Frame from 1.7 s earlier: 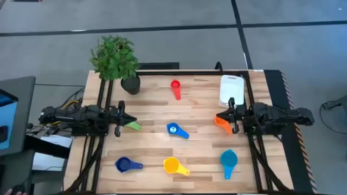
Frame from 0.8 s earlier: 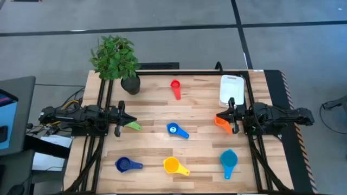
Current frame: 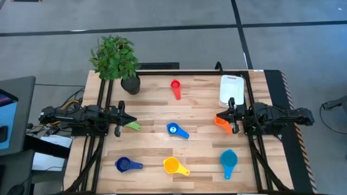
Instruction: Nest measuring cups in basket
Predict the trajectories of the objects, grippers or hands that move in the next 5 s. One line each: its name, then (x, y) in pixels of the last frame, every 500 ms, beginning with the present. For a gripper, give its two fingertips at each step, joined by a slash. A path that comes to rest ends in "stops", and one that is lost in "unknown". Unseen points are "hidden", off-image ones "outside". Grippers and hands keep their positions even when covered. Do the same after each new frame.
robot's left gripper: (137, 120)/(137, 120) (137, 120)/(137, 120) (135, 108)/(135, 108) (134, 102)/(134, 102) (140, 110)/(140, 110) (154, 117)/(154, 117) (158, 137)/(158, 137) (165, 148)/(165, 148) (164, 155)/(167, 157) (159, 162)/(163, 163) (164, 164)/(169, 164)
robot's right gripper: (217, 116)/(217, 115) (217, 116)/(217, 115) (217, 116)/(217, 114) (218, 114)/(218, 113) (221, 99)/(221, 99) (214, 113)/(214, 113) (207, 125)/(207, 125) (212, 128)/(213, 128) (219, 126)/(222, 123) (219, 125)/(224, 120) (223, 128)/(228, 123)

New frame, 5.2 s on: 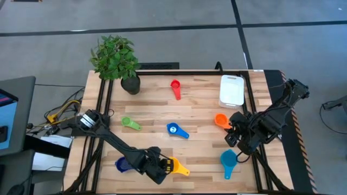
yellow measuring cup: (175, 166) (176, 167) (192, 154) (216, 143) (228, 148) (230, 153) (226, 160) (221, 158) (217, 155) stops
teal measuring cup: (229, 162) (229, 162) (229, 162) (229, 162) (229, 162) (229, 162) (228, 162) (222, 159) (219, 155) stops
robot's left gripper: (163, 165)/(169, 166) (169, 163)/(170, 163) (190, 144)/(190, 144) (215, 133)/(216, 133) (230, 136)/(230, 136) (230, 142)/(230, 142) (227, 151)/(227, 151) (222, 146)/(222, 146) (219, 144)/(219, 144) (213, 146)/(213, 146) (212, 145)/(214, 146)
robot's right gripper: (225, 129)/(229, 124) (227, 134)/(230, 129) (233, 138)/(234, 136) (244, 138)/(245, 137) (246, 139)/(246, 138) (245, 139)/(245, 139) (244, 139)/(244, 139) stops

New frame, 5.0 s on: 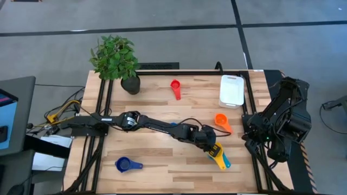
robot's left gripper: (212, 145)/(214, 146) (206, 141)/(210, 144) (200, 127)/(202, 130) (201, 126)/(202, 130) (218, 126)/(218, 131) (218, 132)/(219, 136) (219, 131)/(220, 134) (218, 131)/(219, 135) (220, 136)/(220, 139) (220, 138)/(220, 142) (216, 136)/(217, 139)
robot's right gripper: (242, 138)/(243, 136) (238, 146)/(240, 143) (230, 163)/(230, 162) (219, 170)/(220, 169) (230, 156)/(230, 155) (236, 157)/(236, 157) (228, 162)/(228, 161) (231, 157)/(231, 157) (229, 152)/(229, 152) (224, 147)/(225, 147) (224, 151)/(226, 150)

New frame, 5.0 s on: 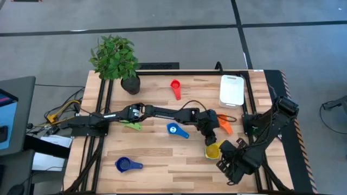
navy measuring cup: (127, 165) (127, 165) (127, 165) (127, 165) (127, 165) (135, 164) (142, 164) (167, 152) (190, 138) (200, 138) (208, 141)
robot's left gripper: (216, 136)/(217, 139) (207, 119)/(209, 122) (181, 130)/(182, 134) (148, 146)/(149, 150) (124, 152)/(124, 157) (124, 155)/(125, 159) (133, 162)/(133, 162) (162, 148)/(162, 148) (186, 140)/(186, 140) (206, 137)/(206, 137) (209, 143)/(209, 143)
robot's right gripper: (224, 151)/(226, 150) (221, 137)/(224, 133) (221, 132)/(225, 128) (221, 136)/(224, 132) (218, 134)/(221, 131) (216, 132)/(219, 129) (215, 132)/(218, 130) (218, 132)/(219, 131) (225, 131)/(226, 130) (232, 128)/(233, 127) (235, 129)/(236, 128)

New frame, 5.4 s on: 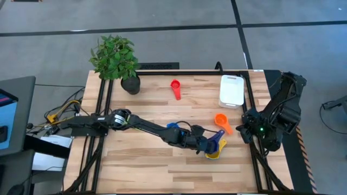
orange measuring cup: (223, 122) (223, 122) (223, 122) (223, 122) (223, 122) (223, 122) (223, 122) (223, 122) (223, 122) (223, 122) (219, 130)
robot's left gripper: (208, 143)/(208, 143) (207, 144)/(209, 145) (207, 147)/(210, 149) (191, 131)/(193, 134) (181, 124)/(183, 126) (163, 117)/(164, 119) (158, 121)/(160, 123) (166, 120)/(167, 122) (167, 120)/(169, 122) (166, 118)/(168, 120) (163, 121)/(165, 123)
robot's right gripper: (236, 129)/(237, 128) (236, 128)/(237, 127) (236, 129)/(237, 128) (236, 146)/(236, 146) (231, 152)/(231, 152) (218, 160)/(218, 160) (195, 154)/(195, 154) (211, 133)/(212, 132) (228, 120)/(232, 118) (225, 117)/(229, 115) (225, 119)/(225, 119)

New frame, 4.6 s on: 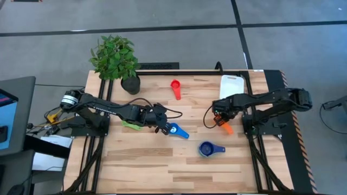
orange measuring cup: (223, 122) (218, 132) (214, 142) (211, 148) stops
robot's left gripper: (166, 118)/(168, 120) (162, 122)/(165, 124) (163, 124)/(165, 126) (162, 128)/(164, 130) (162, 129)/(164, 131) (162, 129)/(164, 131) (162, 129)/(164, 132) (172, 123)/(173, 125) (173, 127)/(175, 129) (175, 127)/(175, 127) (176, 123)/(176, 124)
robot's right gripper: (225, 118)/(228, 115) (223, 120)/(223, 120) (213, 132)/(213, 132) (210, 146)/(211, 146) (209, 145)/(209, 143) (209, 146)/(210, 141) (206, 142)/(208, 134) (211, 130)/(214, 124) (217, 133)/(221, 128) (219, 136)/(223, 132) (220, 135)/(223, 131)

